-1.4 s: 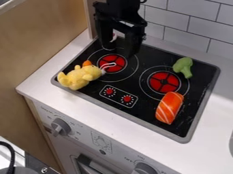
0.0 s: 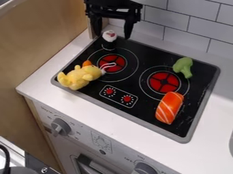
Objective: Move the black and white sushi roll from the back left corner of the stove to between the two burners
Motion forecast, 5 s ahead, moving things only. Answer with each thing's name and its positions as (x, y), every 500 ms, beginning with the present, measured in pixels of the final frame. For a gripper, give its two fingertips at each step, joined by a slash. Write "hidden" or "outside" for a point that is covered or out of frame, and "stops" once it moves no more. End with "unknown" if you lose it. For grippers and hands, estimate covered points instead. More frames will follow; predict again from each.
black and white sushi roll: (109, 40) (109, 40) (109, 40) (112, 40) (114, 42) (112, 46) (113, 48) (130, 51) (142, 60) (142, 72) (140, 74)
gripper: (98, 36)/(127, 39) (94, 36)/(123, 38) (96, 41)/(123, 41) (102, 43)/(123, 43) (106, 44)/(121, 44) (105, 48)/(119, 49) (105, 51)/(120, 53) (122, 52)/(138, 56) (134, 60)/(150, 65) (133, 71)/(150, 76) (126, 73)/(151, 84)

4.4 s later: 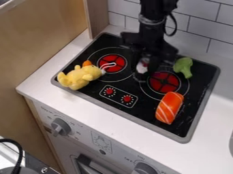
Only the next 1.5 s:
gripper: (134, 70)/(150, 75) (127, 73)/(151, 82) (124, 63)/(152, 73) (116, 48)/(145, 56)

